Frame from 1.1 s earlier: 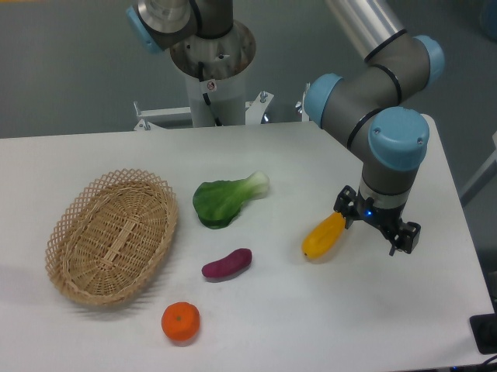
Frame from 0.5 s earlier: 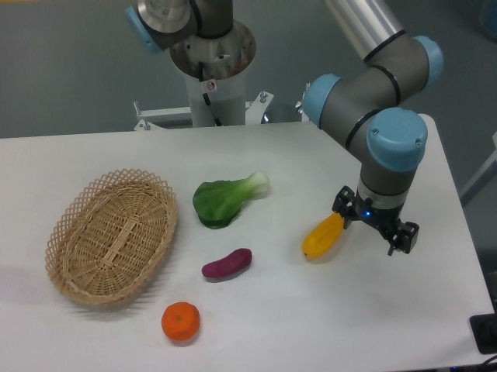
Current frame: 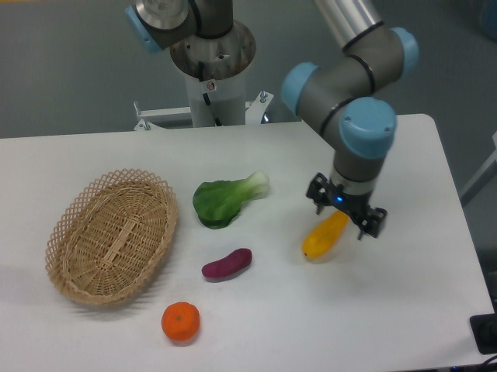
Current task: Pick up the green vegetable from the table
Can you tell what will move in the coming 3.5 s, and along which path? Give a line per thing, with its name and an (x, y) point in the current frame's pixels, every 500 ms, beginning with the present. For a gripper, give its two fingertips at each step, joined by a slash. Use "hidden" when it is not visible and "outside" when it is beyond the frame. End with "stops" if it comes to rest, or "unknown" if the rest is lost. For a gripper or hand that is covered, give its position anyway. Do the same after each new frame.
green bok choy: (228, 201) (228, 201) (228, 201) (228, 202) (228, 204) (237, 211) (256, 210) (298, 215)
gripper: (362, 236)/(323, 213) (301, 212)/(271, 186) (264, 193)/(238, 166) (257, 198)/(233, 173) (254, 202)/(236, 184) (257, 201)/(249, 193) (276, 196)/(267, 187) (319, 199)/(308, 192)

